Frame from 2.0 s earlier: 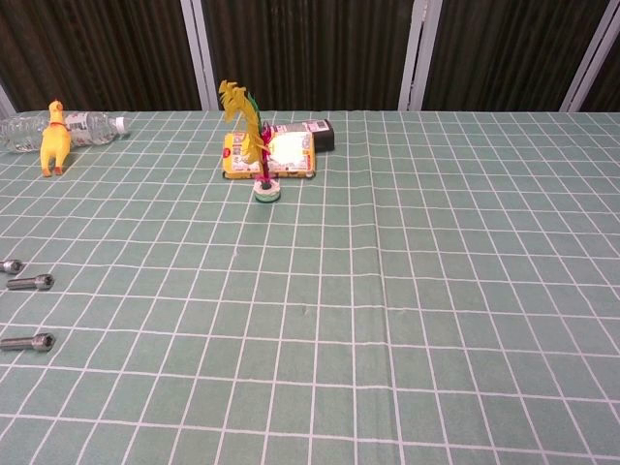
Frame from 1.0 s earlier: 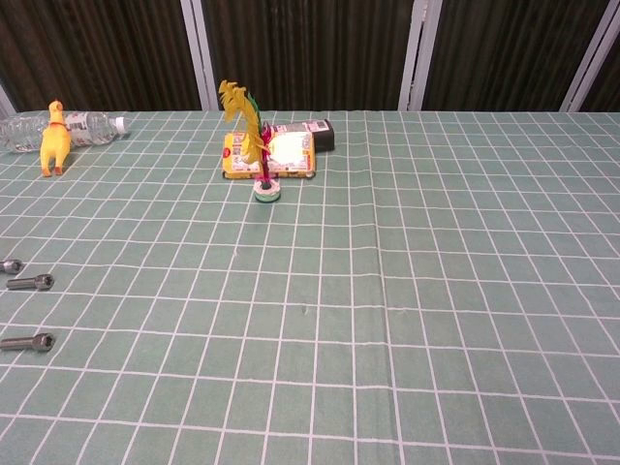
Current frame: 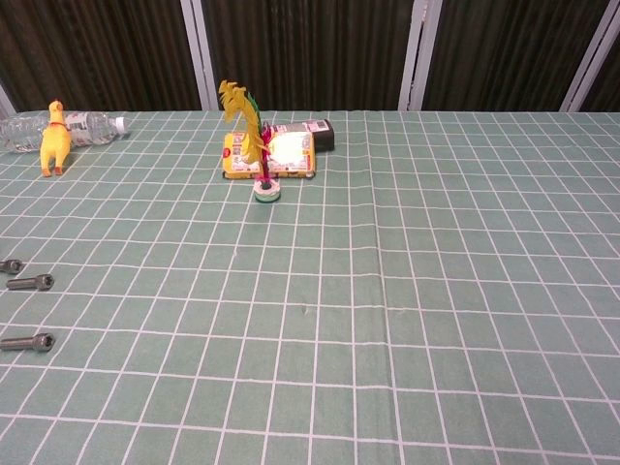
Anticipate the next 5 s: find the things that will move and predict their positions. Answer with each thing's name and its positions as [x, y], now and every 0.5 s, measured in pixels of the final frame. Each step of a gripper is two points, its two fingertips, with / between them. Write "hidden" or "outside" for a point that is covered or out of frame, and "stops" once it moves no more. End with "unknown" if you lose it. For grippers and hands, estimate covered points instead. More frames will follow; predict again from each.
steel socket head bolt: [3, 266] [3, 266] [10, 265] [14, 260] [9, 249] [7, 253] [6, 258] stops
left gripper: outside outside [1, 258]/[0, 278] outside [2, 229]/[0, 242] [3, 233]/[0, 247] [2, 221]/[0, 251] [1, 224]/[0, 264] [10, 261]/[0, 293] [19, 274]/[0, 306] [23, 277]/[1, 307]

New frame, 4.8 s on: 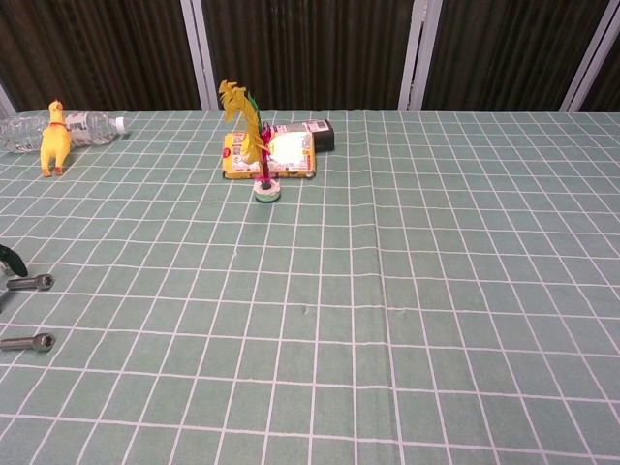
left gripper: [24, 275]/[0, 308] [22, 281]/[2, 306] [18, 284]/[4, 302] [15, 286]/[6, 301] [15, 275]/[4, 289] [15, 263]/[5, 277] [16, 264]/[7, 278] [24, 257]/[6, 277] outside outside [11, 339]/[0, 374]

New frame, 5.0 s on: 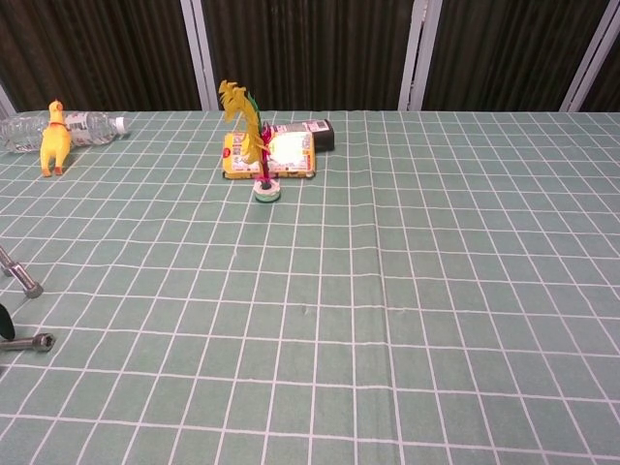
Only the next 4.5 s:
steel socket head bolt: [27, 343] [27, 342] [26, 338] [22, 325] [12, 314] [9, 324] [12, 328] stops
left gripper: [11, 339]/[0, 374] [14, 338]/[7, 364] [15, 332]/[10, 351] [14, 311]/[6, 329] [12, 285]/[0, 309] [20, 284]/[0, 311] [30, 288]/[2, 314] [40, 285]/[2, 319] [14, 252]/[0, 281] outside

